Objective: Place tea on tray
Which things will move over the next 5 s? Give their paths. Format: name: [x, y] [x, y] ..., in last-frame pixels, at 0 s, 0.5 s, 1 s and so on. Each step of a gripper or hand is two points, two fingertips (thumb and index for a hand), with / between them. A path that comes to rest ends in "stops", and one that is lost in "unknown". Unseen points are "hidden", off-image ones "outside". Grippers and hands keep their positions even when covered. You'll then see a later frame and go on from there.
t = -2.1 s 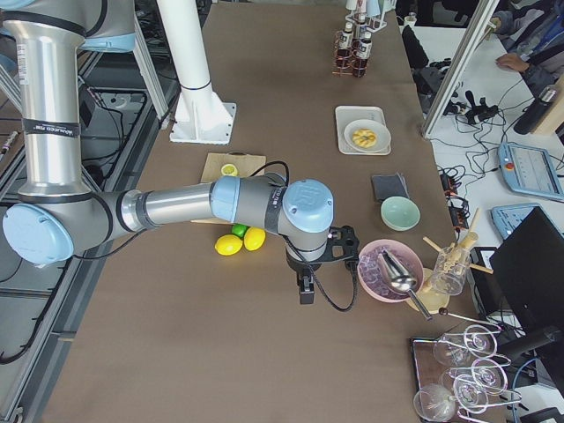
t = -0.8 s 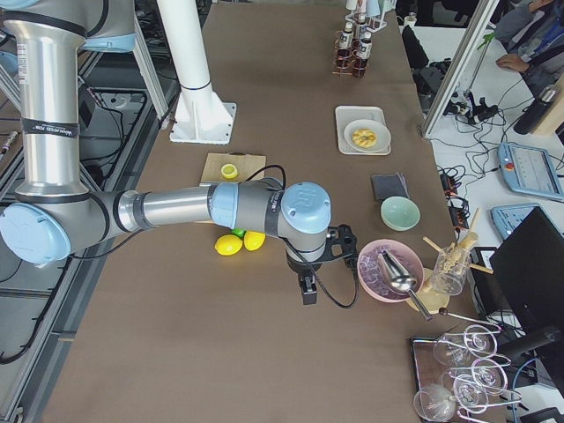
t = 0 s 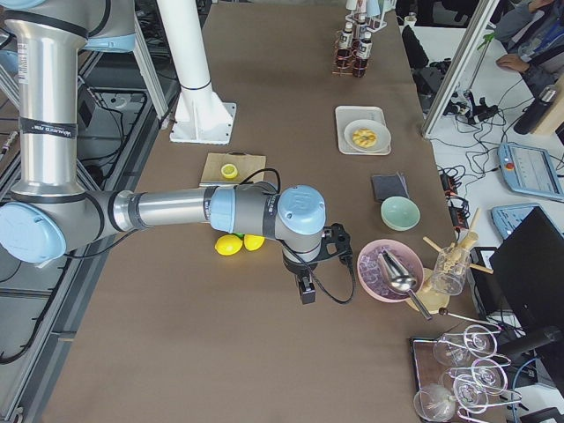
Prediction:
robot's left gripper: outside outside outside outside outside outside [346, 5]/[341, 13] [348, 18]/[345, 27] [348, 21]/[345, 30] [350, 23]/[347, 32] [350, 25]/[348, 32]

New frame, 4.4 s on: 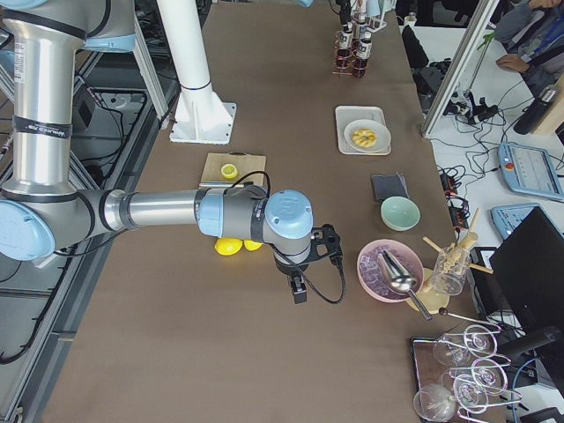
dark tea bottle with white cap: [345, 48] [345, 45] [345, 42] [345, 36] [342, 22] [336, 21] [329, 36] [310, 69] [295, 96] [289, 102] [284, 108]
robot's left gripper: [350, 23]/[347, 32] [350, 25]/[348, 32] [350, 27]/[349, 31] [352, 19]/[351, 22] [348, 0]/[347, 3] outside [335, 12]/[335, 14] [318, 47]/[317, 50] [298, 77]/[297, 81] [289, 85]/[287, 89] [288, 86]/[287, 91]
robot's right gripper: [290, 263]/[298, 295] [290, 263]/[298, 295] [289, 262]/[298, 295] [289, 260]/[298, 293] [289, 261]/[297, 293] [287, 262]/[296, 294] [285, 264]/[293, 296] [284, 264]/[292, 297] [282, 265]/[289, 298] stops

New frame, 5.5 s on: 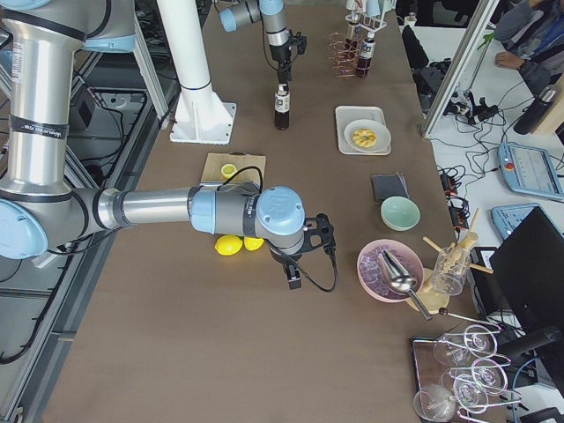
dark tea bottle with white cap: [282, 108] [282, 108] [282, 108] [282, 108] [282, 108] [282, 108] [282, 108] [282, 107] [285, 106] [289, 104] [294, 101]
robot's left gripper: [289, 81]/[286, 90] [303, 64]/[300, 74] [323, 36]/[319, 45] [335, 10]/[330, 18] [335, 2]/[330, 11] stops
robot's right gripper: [287, 247]/[294, 279] [310, 185]/[315, 214] [313, 120]/[313, 144] [300, 82]/[297, 101] [293, 73]/[290, 89] [290, 76]/[288, 90] [286, 83]/[285, 93] [285, 87]/[285, 93] [285, 87]/[284, 94] [284, 88]/[284, 93] [295, 82]/[295, 87]

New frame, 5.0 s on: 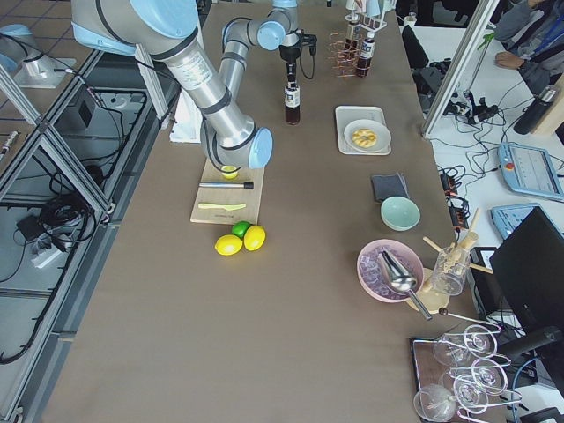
dark tea bottle with white cap: [292, 102] [329, 91] [353, 87] [358, 94] [361, 99] stops
hand on the left: [534, 1]/[530, 4] [534, 1]/[530, 4] [534, 1]/[530, 4] [534, 1]/[530, 4] [534, 1]/[530, 4] [534, 1]/[530, 4] [534, 1]/[530, 4] [535, 1]/[530, 4] [522, 9]/[517, 13] [506, 20]/[499, 27] [491, 31]/[482, 39]
robot's left gripper: [334, 0]/[330, 7] outside outside outside outside outside outside outside outside outside outside
robot's right gripper: [294, 83]/[294, 88] [328, 69]/[328, 74] [363, 66]/[363, 71] [370, 76]/[370, 81] [366, 80]/[367, 85] [366, 74]/[367, 84] [369, 64]/[372, 78] [384, 93]/[392, 110] [380, 164]/[390, 187] [339, 230]/[347, 259] [328, 251]/[331, 284]

